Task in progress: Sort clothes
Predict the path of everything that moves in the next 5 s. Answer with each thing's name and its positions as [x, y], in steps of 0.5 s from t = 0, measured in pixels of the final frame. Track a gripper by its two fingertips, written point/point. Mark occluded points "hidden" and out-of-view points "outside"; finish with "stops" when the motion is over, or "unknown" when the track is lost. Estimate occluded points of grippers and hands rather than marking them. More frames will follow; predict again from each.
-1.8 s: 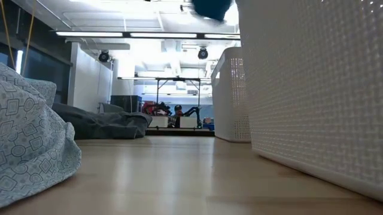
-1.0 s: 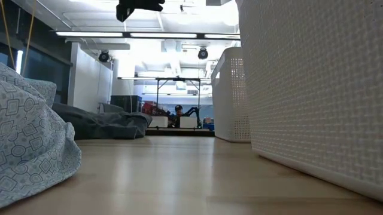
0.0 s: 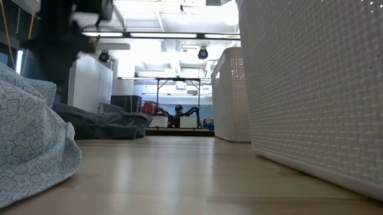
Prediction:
black garment with tag: hidden hidden hidden [193, 20] [202, 8] [208, 9] [241, 25] hidden hidden hidden hidden
robot's left gripper: [55, 85]/[59, 85] [49, 122]/[56, 124] [83, 112]/[83, 112] outside outside outside [184, 10]/[185, 5] [169, 36]/[170, 33] [157, 50]/[158, 48] [147, 60]/[148, 58] [120, 90]/[126, 88]
robot's right gripper: outside outside outside outside outside outside [261, 28]/[263, 28] [277, 69]/[289, 70] [266, 72]/[278, 75] [269, 81]/[281, 83] [244, 35]/[259, 44]

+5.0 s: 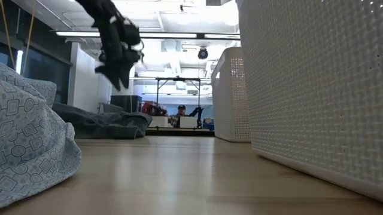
dark grey garment: [97, 124] [97, 124] [116, 127] [141, 100] [161, 70] [180, 44] [210, 47] [248, 70] hidden hidden hidden
light blue patterned garment: [29, 137] [29, 137] [45, 139] stops
robot's left gripper: [120, 90]/[126, 88] [109, 130]/[116, 129] [125, 132]/[125, 132] [151, 77]/[151, 77] [166, 39]/[166, 39] [176, 20]/[176, 20] [171, 15]/[171, 12] [168, 20]/[168, 18] [167, 23]/[167, 21] [166, 24]/[166, 22] [165, 27]/[166, 25]
robot's right gripper: [244, 35]/[259, 44] [235, 32]/[250, 43] [230, 26]/[244, 38] [215, 21]/[228, 35] [179, 19]/[190, 34] [177, 13]/[180, 21] outside [263, 26]/[265, 26] [285, 96]/[288, 95] [280, 76]/[291, 75] [256, 51]/[266, 57]

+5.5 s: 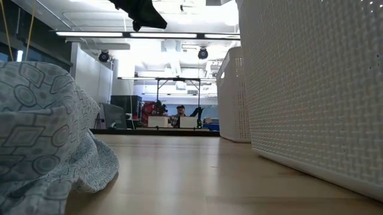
robot's left gripper: [165, 28]/[165, 26] [165, 28]/[165, 26] [165, 28]/[165, 26] [164, 29]/[164, 27] [164, 29]/[164, 28] [164, 29]/[164, 28] [138, 46]/[139, 43] [58, 78]/[56, 76] [24, 70]/[13, 60] outside [44, 124]/[43, 124]
robot's right gripper: [296, 104]/[304, 102] [284, 70]/[292, 70] [308, 95]/[316, 93] [296, 92]/[303, 90] [273, 71]/[281, 72] [277, 110]/[288, 111] [264, 55]/[278, 59] [231, 21]/[241, 32] [226, 28]/[237, 43] [226, 14]/[235, 34] outside/[245, 13]

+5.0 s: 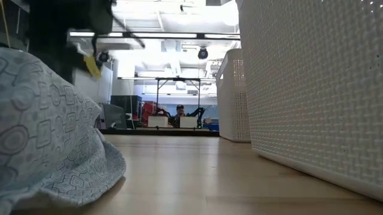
teal garment: hidden [174, 46] [189, 18] [208, 13] hidden hidden hidden hidden hidden hidden hidden
light blue patterned garment: [49, 135] [49, 135] [49, 135] [49, 135] [49, 135] [49, 135] [49, 135] [49, 135] [49, 135] [43, 126] [38, 120]
robot's left gripper: [44, 124]/[43, 124] outside outside outside outside outside outside outside [83, 61]/[82, 54] [20, 106]/outside outside
robot's right gripper: outside/[245, 13] outside/[227, 1] outside outside outside outside outside outside outside outside outside

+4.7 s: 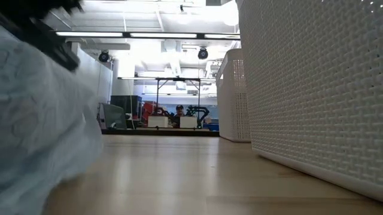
light blue patterned garment: [39, 121] [37, 119] [60, 113] [124, 85] [190, 29] [182, 13] hidden hidden hidden hidden hidden
robot's left gripper: outside outside outside [136, 28]/[136, 27] outside outside outside outside outside outside outside
robot's right gripper: outside outside outside outside outside outside outside outside outside outside [372, 15]/[376, 24]

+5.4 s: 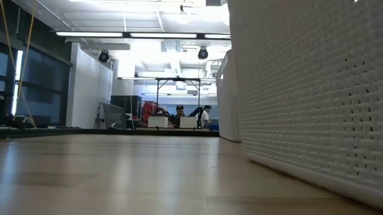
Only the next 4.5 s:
white plastic basket: [315, 91] [312, 89] [308, 87] [304, 85] [314, 87] [321, 88] stops
robot's left gripper: outside outside outside outside [216, 36]/[222, 17] [215, 27]/[221, 7] outside [247, 37]/[250, 30] [220, 7]/[222, 2] outside
robot's right gripper: outside outside [279, 39]/[280, 42] outside/[322, 2] outside outside outside outside outside outside

